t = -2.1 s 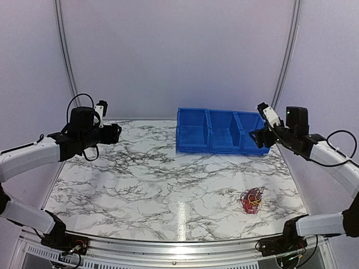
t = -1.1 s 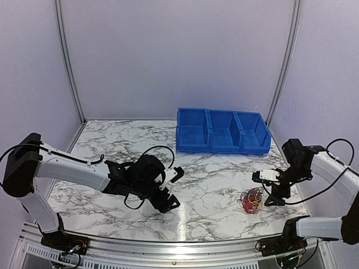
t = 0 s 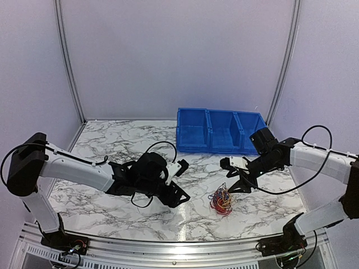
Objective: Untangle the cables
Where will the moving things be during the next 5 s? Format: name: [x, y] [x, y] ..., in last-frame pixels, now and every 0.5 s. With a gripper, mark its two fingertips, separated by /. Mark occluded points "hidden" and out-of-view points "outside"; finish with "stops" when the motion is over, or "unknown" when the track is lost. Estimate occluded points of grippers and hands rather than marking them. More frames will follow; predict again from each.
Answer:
tangled multicolored cable bundle: [222, 200] [222, 200] [222, 200] [222, 200] [222, 200] [223, 200] [223, 199] [224, 198] [224, 196] [227, 195] [229, 193]
cream cable: [224, 198] [224, 198] [224, 198] [224, 197] [225, 197] [225, 197] [225, 197] [226, 195] [226, 194] [229, 190] [232, 170]
red cable: [221, 203] [221, 203] [221, 203] [222, 203] [222, 203] [222, 203] [222, 202] [223, 201] [224, 200] [226, 197] [227, 196]
robot's left gripper: [178, 189]/[189, 199] [197, 175]/[213, 185] [200, 172]/[216, 181] [199, 179]/[213, 190] [212, 179]/[222, 188] [213, 183]/[223, 192] [207, 189]/[218, 198] [215, 176]/[226, 184] [212, 177]/[223, 183] [222, 182]/[224, 183] [222, 185]/[223, 186]
robot's right gripper: [228, 192]/[228, 177] [230, 190]/[230, 181] [231, 194]/[231, 187] [228, 187]/[228, 187] [229, 182]/[229, 182] [231, 193]/[231, 184] [227, 190]/[228, 187] [227, 182]/[227, 182] [227, 182]/[227, 181] [227, 173]/[227, 173] [234, 116]/[234, 116]

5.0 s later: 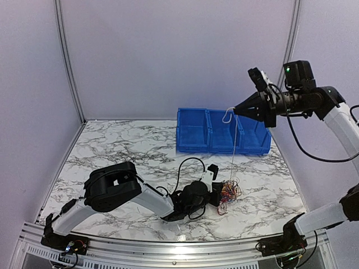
tangled multicolored cable bundle: [229, 193] [230, 192] [231, 194] [227, 195] [222, 197] [222, 197] [222, 197] [222, 197] [220, 195] [215, 189] [212, 183]
cream cable: [232, 168] [237, 148] [241, 137] [235, 152] [231, 167] [231, 167] [228, 169] [217, 176] [196, 161] [160, 123] [123, 85]
red cable: [227, 196] [229, 195] [229, 196] [225, 198] [220, 200] [220, 200] [220, 200] [220, 200] [218, 197] [213, 191] [210, 185]
robot's left gripper: [222, 185]/[223, 186] [223, 186]/[224, 187] [225, 186]/[225, 186] [198, 187]/[208, 193] [206, 178]/[219, 189] [224, 171]/[232, 172] [225, 167]/[226, 167] [196, 161]/[196, 161] [177, 146]/[177, 145] [139, 91]/[139, 91] [76, 23]/[76, 22]
robot's right gripper: [234, 111]/[234, 111] [241, 68]/[241, 68] [255, 41]/[255, 41] [234, 98]/[234, 98] [232, 114]/[232, 114] [231, 115]/[231, 115] [231, 125]/[232, 116] [227, 184]/[229, 167] [217, 191]/[218, 185] [212, 183]/[212, 179] [217, 185]/[218, 181]

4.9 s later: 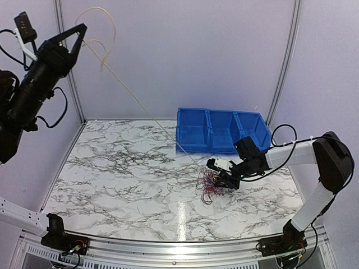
tangled multicolored cable bundle: [211, 184] [212, 177] [216, 173] [222, 176] [226, 184] [226, 185] [226, 185] [226, 185] [225, 187] [220, 187] [218, 186]
cream cable: [125, 86] [114, 79] [112, 81] [134, 131] [137, 194] [139, 212] [139, 215] [139, 215] [139, 215] [139, 214] [142, 209]
red cable: [210, 186] [211, 178] [214, 173] [221, 176] [224, 185] [225, 185] [225, 186] [225, 186] [224, 187] [220, 188] [218, 187]
robot's left gripper: [86, 27]/[86, 27] outside outside [99, 77]/[99, 77] [114, 174]/[129, 179] [162, 171]/[177, 183] [202, 175]/[210, 192] [215, 181]/[217, 188] [211, 188]/[211, 188] [207, 186]/[207, 186] [189, 166]/[189, 166]
robot's right gripper: [216, 185]/[217, 180] [222, 181]/[222, 181] [226, 176]/[226, 176] [234, 175]/[234, 174] [230, 179]/[232, 174] [230, 178]/[233, 170] [231, 178]/[234, 170] [231, 177]/[235, 169] [224, 180]/[231, 170] [224, 177]/[228, 171] [226, 177]/[226, 177]

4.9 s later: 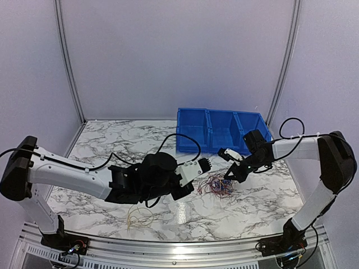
cream cable: [140, 214] [149, 196] [167, 171] [187, 142] [190, 153] [190, 153] [190, 153] [190, 153] [193, 143] [194, 123] [192, 127]
robot's left gripper: [196, 174]/[196, 174] [179, 131]/[179, 131] [199, 85]/[199, 85] [188, 52]/[188, 52] [192, 112]/[194, 112] [170, 119]/[185, 122] [170, 151]/[181, 150] [178, 161]/[181, 161] [192, 135]/[193, 135] [192, 87]/[192, 87] [180, 118]/[189, 118]
robot's right gripper: [225, 177]/[225, 177] [226, 176]/[229, 171] [233, 166]/[238, 157] [232, 167]/[238, 158] [232, 169]/[238, 160] [232, 170]/[237, 162] [231, 172]/[236, 163] [231, 173]/[236, 165] [231, 174]/[236, 165] [231, 175]/[236, 167] [230, 177]/[235, 168]

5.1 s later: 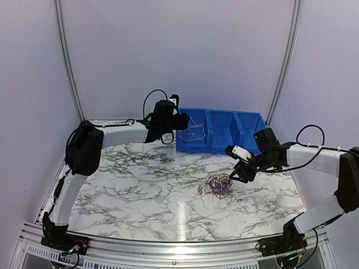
tangled multicolored cable bundle: [218, 186] [218, 186] [218, 186] [217, 186] [217, 185] [218, 185] [225, 185] stops
red cable: [218, 187] [218, 187] [218, 187] [218, 186] [217, 185] [219, 182] [226, 172] [236, 137] [247, 95] [258, 78] [267, 72]
robot's left gripper: [178, 118]/[188, 118] [194, 138]/[205, 142] [186, 174]/[197, 178] [190, 177]/[202, 181] [202, 166]/[214, 170] [214, 169]/[224, 171] [221, 177]/[224, 177] [223, 178]/[224, 178] [223, 179]/[224, 179] [221, 180]/[222, 181] [218, 181]/[221, 182]
robot's right gripper: [231, 177]/[235, 168] [231, 176]/[235, 168] [225, 182]/[228, 175] [227, 175]/[227, 175] [223, 165]/[223, 165] [222, 164]/[222, 164] [226, 140]/[226, 140] [243, 80]/[243, 80] [276, 31]/[276, 31] [279, 15]/[279, 15] outside

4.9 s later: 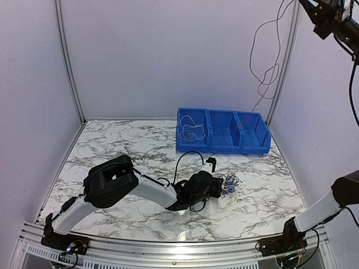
tangled multicolored cable bundle: [227, 184] [225, 183] [221, 183] stops
red cable: [266, 66] [269, 89] [248, 82] [242, 98] [228, 100] [223, 129] [222, 134] stops
robot's left gripper: [218, 181]/[222, 182] [213, 181]/[219, 182] [204, 179]/[215, 182] [193, 176]/[205, 178] [184, 181]/[196, 183] [181, 180]/[194, 182] [180, 182]/[193, 184] [185, 188]/[196, 191] [194, 186]/[206, 190] [193, 187]/[205, 191] [195, 184]/[207, 187]
robot's right gripper: outside [285, 8]/[285, 8] [270, 31]/[270, 31] [252, 44]/[252, 44] [242, 60]/[242, 60] [230, 110]/[234, 107] [239, 110]/[244, 106] [227, 160]/[230, 154] [227, 171]/[230, 164] [227, 173]/[231, 168] [230, 173]/[230, 172]

